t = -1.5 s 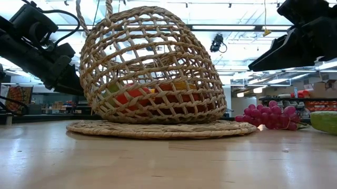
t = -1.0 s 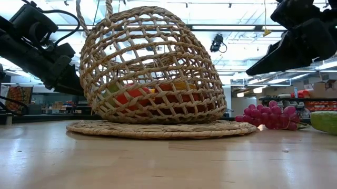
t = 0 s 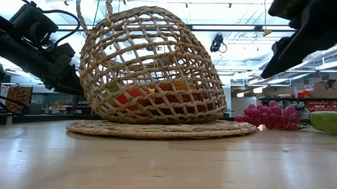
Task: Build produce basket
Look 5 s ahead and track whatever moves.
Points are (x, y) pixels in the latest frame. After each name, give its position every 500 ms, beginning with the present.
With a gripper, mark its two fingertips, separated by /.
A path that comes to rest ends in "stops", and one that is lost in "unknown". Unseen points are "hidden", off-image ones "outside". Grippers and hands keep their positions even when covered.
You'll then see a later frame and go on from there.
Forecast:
robot's right gripper: (279, 64)/(262, 77) (322, 89)/(302, 81) (331, 86)/(311, 80) outside/(328, 79) outside/(319, 92) outside/(317, 96) outside/(306, 85) outside/(295, 86) outside/(295, 90) outside/(296, 91) outside/(295, 91)

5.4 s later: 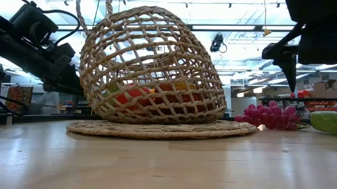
green cucumber: (332, 123) (332, 123) (332, 123) (331, 123) (331, 124) (326, 117) (318, 106) (288, 65) (251, 17) (224, 2) (211, 3)
robot's right gripper: outside/(295, 91) outside/(295, 97) outside/(300, 110) outside/(314, 114) outside/(324, 115) outside/(328, 116) (335, 109)/(307, 104) (305, 60)/(279, 56) (269, 1)/(251, 4) outside outside

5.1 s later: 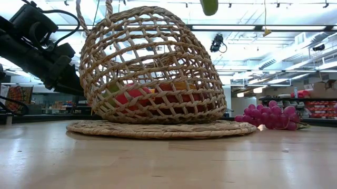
green cucumber: (209, 3) (202, 12) (199, 11) (199, 4) (197, 5) (195, 5) (183, 4) hidden (169, 1) hidden hidden
robot's right gripper: outside (205, 6)/(207, 12) (204, 14)/(201, 10) outside (207, 6)/outside (203, 3)/outside outside outside outside outside (133, 12)/(135, 16)

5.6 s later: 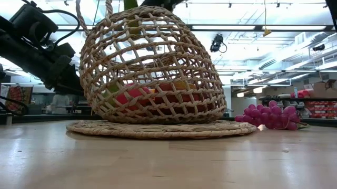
green cucumber: (132, 16) (127, 32) (121, 49) (123, 62) (137, 69) (145, 79) hidden hidden hidden hidden hidden
robot's right gripper: (135, 14)/(137, 16) (133, 21)/(138, 25) (119, 41)/(124, 45) (126, 57)/(129, 58) (145, 72)/(148, 70) (156, 77)/(158, 74) (150, 66)/(155, 60) (144, 22)/(153, 19) (195, 21)/(200, 20) (282, 51)/(274, 53) outside

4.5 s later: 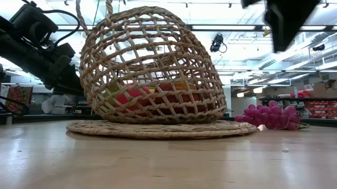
robot's right gripper: (282, 51)/(274, 53) outside outside outside outside outside outside outside/(233, 11) outside outside/(183, 3) outside

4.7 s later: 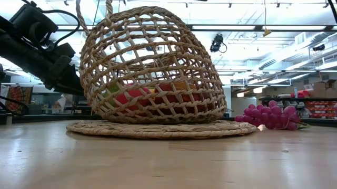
orange fruit: hidden hidden hidden hidden hidden hidden hidden (134, 2) (123, 36) (125, 63) (137, 80)
robot's right gripper: outside outside outside outside outside outside outside outside/(145, 4) (112, 35)/(123, 47) (116, 69)/(129, 76) (129, 79)/(138, 82)

